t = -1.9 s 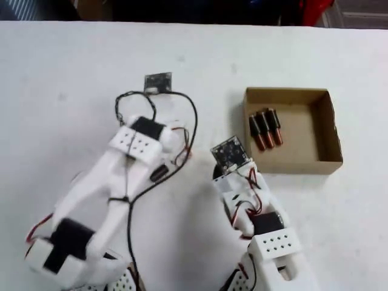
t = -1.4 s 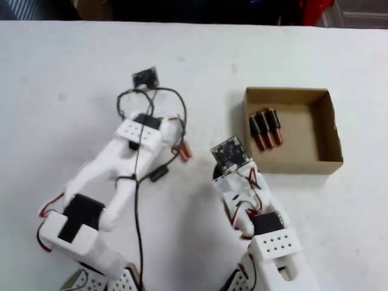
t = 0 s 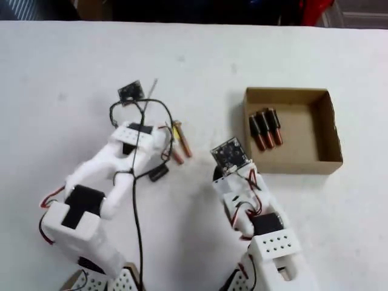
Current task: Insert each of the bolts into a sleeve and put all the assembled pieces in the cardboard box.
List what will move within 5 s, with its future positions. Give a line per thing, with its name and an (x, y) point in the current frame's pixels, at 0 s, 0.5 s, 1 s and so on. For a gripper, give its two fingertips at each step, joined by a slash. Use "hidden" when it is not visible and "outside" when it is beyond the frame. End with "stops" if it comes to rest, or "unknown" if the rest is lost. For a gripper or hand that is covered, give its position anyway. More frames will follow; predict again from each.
copper bolt: (170, 147) (164, 148) (159, 148) (156, 139) (149, 123) (140, 112) (133, 110) (126, 108) (134, 113) (146, 119) (150, 122)
black sleeve: hidden hidden hidden hidden hidden hidden hidden (191, 150) (186, 152) (179, 153) (175, 158)
left gripper: (156, 140)/(173, 131) (153, 139)/(166, 134) (151, 137)/(159, 135) (150, 127)/(159, 127) (145, 114)/(154, 114) (136, 106)/(145, 107) (129, 104)/(139, 104) (121, 102)/(133, 102) (130, 107)/(142, 106) (143, 113)/(156, 112) (148, 117)/(160, 115)
right gripper: (218, 164)/(228, 159) (218, 164)/(228, 159) (218, 164)/(228, 159) (218, 164)/(228, 159) (211, 162)/(222, 157) (199, 158)/(209, 152) (191, 153)/(202, 146) (183, 147)/(195, 139) (176, 148)/(189, 140) (169, 150)/(183, 141) (165, 154)/(178, 145)

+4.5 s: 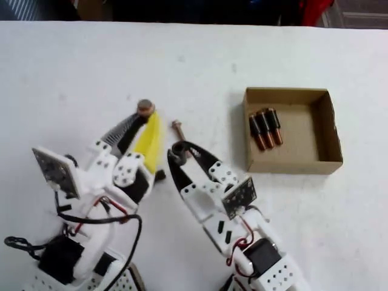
copper bolt: (146, 119) (150, 122) (155, 126) (156, 127) (156, 127) (156, 128) (156, 129) (157, 129) (159, 136) (163, 146) (168, 153)
black sleeve: (179, 153) (175, 158) (170, 162) (168, 164) (169, 164) (171, 161) (174, 159) (173, 161) stops
left gripper: (143, 113)/(156, 112) (148, 117)/(160, 115) (152, 120)/(164, 119) (154, 122)/(166, 120) (154, 122)/(166, 120) (154, 122)/(166, 121) (154, 123)/(166, 121) (154, 123)/(166, 122) (157, 130)/(168, 129) (160, 142)/(171, 141) (153, 145)/(169, 146)
right gripper: (169, 150)/(183, 141) (165, 154)/(178, 145) (161, 158)/(173, 149) (159, 160)/(172, 151) (160, 160)/(172, 150) (162, 157)/(174, 148) (164, 155)/(177, 146) (163, 157)/(176, 148) (162, 158)/(175, 149) stops

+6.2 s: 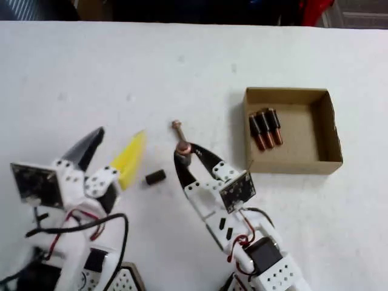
copper bolt: (185, 156) (191, 155) (207, 153) (240, 148) (262, 144) hidden hidden hidden hidden hidden hidden
black sleeve: (184, 156) (190, 155) (207, 153) (240, 148) (261, 144) hidden hidden hidden hidden hidden hidden
left gripper: (102, 127)/(144, 130) (85, 154)/(103, 155) (81, 170)/(84, 170) (96, 167)/(99, 168) (107, 169)/(111, 170) (111, 179)/(115, 180) (112, 183)/(116, 183) (112, 185)/(116, 185) (112, 187)/(116, 187) (108, 189)/(112, 189) (95, 190)/(99, 190)
right gripper: (175, 152)/(190, 143) (181, 150)/(195, 142) (197, 147)/(212, 140) (229, 141)/(246, 135) (249, 129)/(266, 124) (263, 118)/(276, 114) (281, 117)/(294, 115) (279, 119)/(293, 116) (277, 120)/(292, 116) (252, 119)/(268, 114) (210, 132)/(223, 122)

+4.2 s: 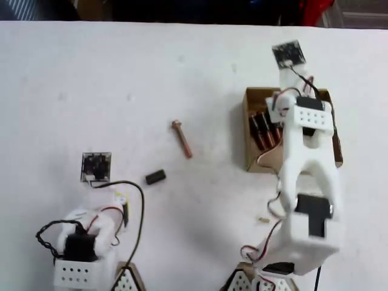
left gripper: (112, 187)/(116, 188) (105, 189)/(110, 189) (85, 190)/(89, 189) (76, 192)/(80, 190) (71, 193)/(76, 192) (67, 195)/(71, 193) stops
right gripper: (276, 120)/(292, 116) (237, 119)/(252, 112) (190, 145)/(202, 134) (172, 160)/(180, 148) (162, 171)/(165, 159) (152, 182)/(150, 170) (154, 176)/(150, 167) (173, 151)/(177, 142) (188, 143)/(195, 134) (200, 145)/(209, 138) (212, 148)/(222, 142)

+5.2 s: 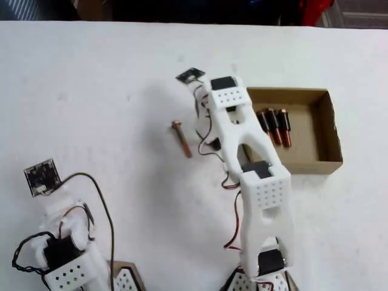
black sleeve: hidden hidden hidden hidden hidden hidden hidden hidden (224, 126) (227, 126) (235, 125)
left gripper: (67, 195)/(71, 193) (67, 195)/(71, 193) (67, 195)/(71, 193) (71, 195)/(75, 194) (82, 195)/(86, 195) (92, 195)/(97, 196) (102, 190)/(107, 191) (128, 170)/(135, 172) (153, 150)/(164, 152) (168, 137)/(186, 137) (171, 134)/(190, 130)
right gripper: (217, 149)/(227, 144) (217, 150)/(227, 144) (218, 141)/(228, 135) (226, 121)/(238, 114) (234, 120)/(248, 112) (230, 136)/(244, 129) (222, 139)/(235, 133) (218, 130)/(232, 125) (216, 123)/(230, 118) (219, 122)/(233, 118) (227, 122)/(242, 117)

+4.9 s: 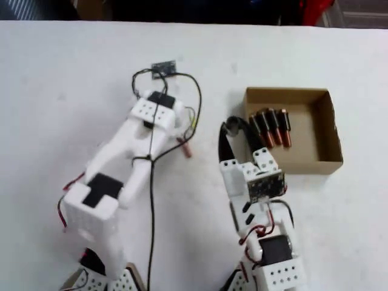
copper bolt: (182, 139) (182, 139) (181, 139) (180, 140) (171, 145) (166, 135) (164, 124) (170, 122) (163, 124) (163, 108) (184, 117)
black sleeve: (232, 126) (245, 122) (245, 123) (244, 125) (244, 126) (225, 137) (215, 141) (207, 144) (203, 145) (190, 150) (190, 150)
left gripper: (171, 134)/(191, 130) (172, 133)/(187, 128) (173, 133)/(186, 129) (171, 134)/(183, 130) (164, 138)/(173, 136) (162, 126)/(170, 127) (160, 114)/(169, 115) (167, 109)/(177, 111) (161, 106)/(172, 108) (161, 96)/(173, 96) (181, 109)/(193, 109)
right gripper: (224, 122)/(238, 118) (236, 119)/(252, 117) (236, 119)/(251, 117) (235, 122)/(250, 120) (235, 122)/(250, 120) (217, 133)/(232, 129) (207, 137)/(221, 132) (198, 141)/(212, 135) (195, 142)/(209, 136) (181, 148)/(195, 141) (181, 149)/(195, 141)

